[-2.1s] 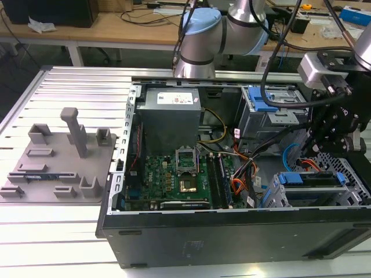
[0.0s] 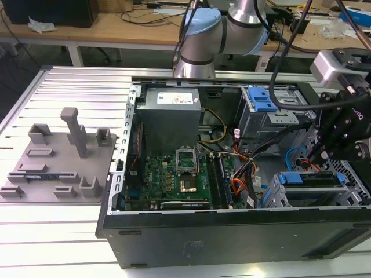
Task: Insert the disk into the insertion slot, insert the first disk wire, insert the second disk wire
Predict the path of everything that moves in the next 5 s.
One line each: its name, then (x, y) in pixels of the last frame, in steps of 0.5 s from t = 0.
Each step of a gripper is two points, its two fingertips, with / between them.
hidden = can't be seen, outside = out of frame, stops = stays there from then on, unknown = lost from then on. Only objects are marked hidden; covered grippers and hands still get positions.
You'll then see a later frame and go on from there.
gripper: (315, 158)/(316, 161) (315, 159)/(316, 162) (315, 159)/(316, 162) (316, 160)/(318, 163) (316, 161)/(317, 164) (316, 161)/(317, 164) (318, 163)/(320, 166) stops

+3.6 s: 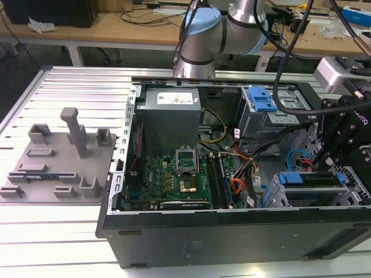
gripper: (319, 165)/(321, 168) (318, 166)/(320, 169) (318, 166)/(320, 169) (318, 166)/(320, 169) (318, 167)/(320, 170) (318, 167)/(319, 170) (318, 168)/(319, 171) (317, 169)/(319, 172) (316, 170)/(318, 173) (315, 171)/(317, 174) (314, 173)/(316, 176)

